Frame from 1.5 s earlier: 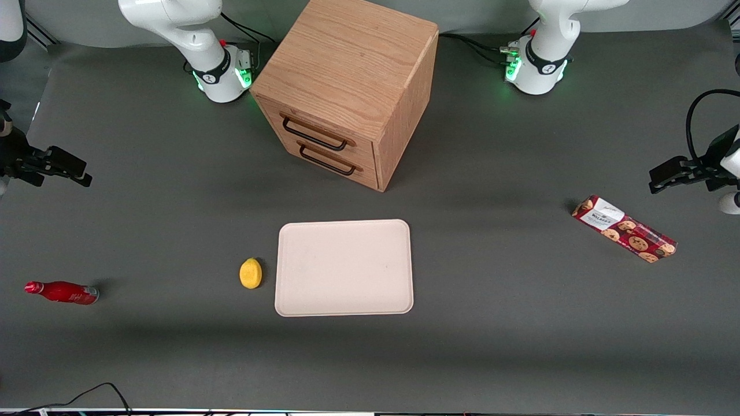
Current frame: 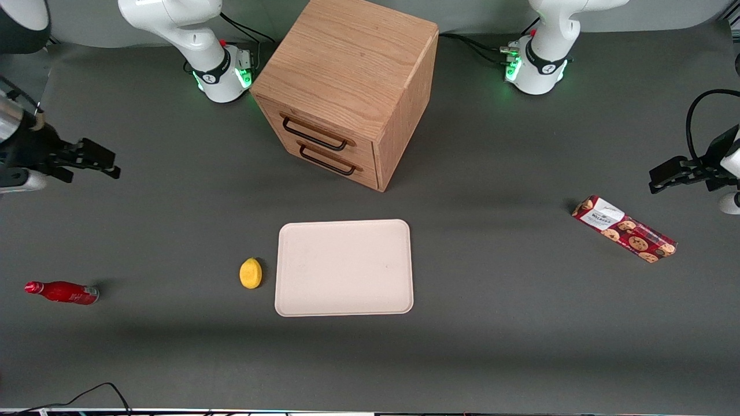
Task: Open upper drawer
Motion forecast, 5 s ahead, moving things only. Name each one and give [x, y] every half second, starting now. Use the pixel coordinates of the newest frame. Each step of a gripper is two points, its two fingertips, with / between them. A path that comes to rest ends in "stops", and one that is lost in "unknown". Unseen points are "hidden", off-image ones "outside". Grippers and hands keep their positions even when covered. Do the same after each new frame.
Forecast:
gripper: [76, 179]/[119, 175] [132, 171]/[175, 155] [209, 152]/[247, 128] [262, 141]/[293, 112] [266, 142]/[296, 113] [285, 138]/[313, 108] [287, 148]/[313, 117] [287, 165]/[310, 135] [289, 166]/[310, 137] [297, 161]/[317, 132] [298, 165]/[316, 135]

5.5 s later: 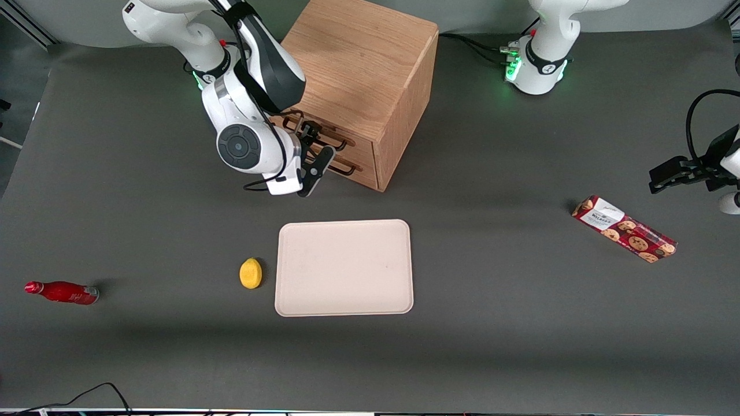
wooden upper drawer with black handle: [341, 90] [341, 90] [336, 99] [331, 109] [325, 118] [320, 128] [314, 139] [309, 149] [306, 154] [301, 162] [298, 168]
gripper: [298, 166]/[316, 137] [298, 167]/[316, 138] [296, 179]/[313, 150] [292, 189]/[309, 160] [287, 204]/[303, 174] [281, 215]/[297, 185] [274, 226]/[290, 196] [266, 237]/[282, 207] [262, 243]/[278, 212] [254, 251]/[271, 220] [248, 257]/[265, 226]

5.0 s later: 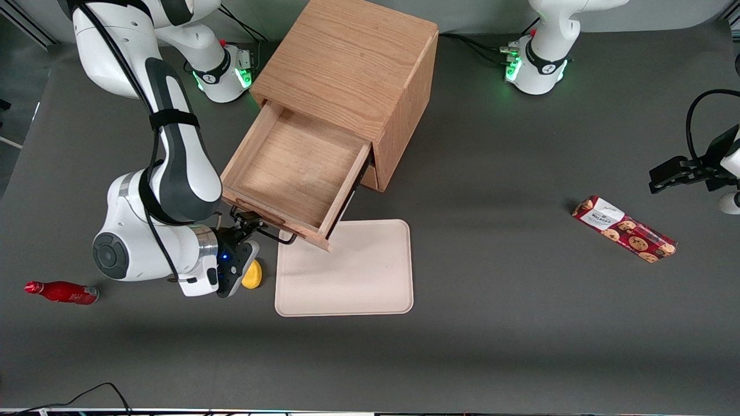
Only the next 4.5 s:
gripper: [248, 257]/[265, 227] [242, 264]/[259, 233] [243, 266]/[260, 234] [221, 266]/[240, 228] [182, 254]/[212, 221] [151, 210]/[193, 200] [114, 178]/[155, 177] [96, 185]/[137, 188] [89, 187]/[130, 189] unknown

